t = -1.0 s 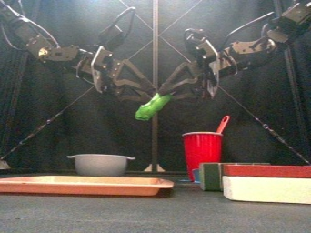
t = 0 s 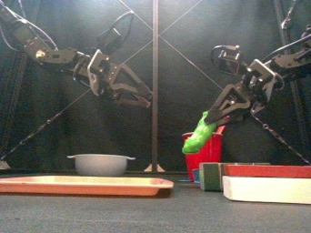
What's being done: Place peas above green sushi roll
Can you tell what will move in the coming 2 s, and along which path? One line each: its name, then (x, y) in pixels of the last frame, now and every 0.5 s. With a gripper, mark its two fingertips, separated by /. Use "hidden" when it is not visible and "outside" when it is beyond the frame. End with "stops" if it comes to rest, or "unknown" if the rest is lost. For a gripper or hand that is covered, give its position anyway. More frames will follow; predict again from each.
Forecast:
green toy pea pod: (200, 134) (204, 159) (207, 169) (213, 172) (216, 174)
right gripper: (206, 121)/(209, 123) (207, 147)/(210, 145) (217, 159)/(219, 157) (222, 164)/(224, 161) (225, 167)/(226, 163)

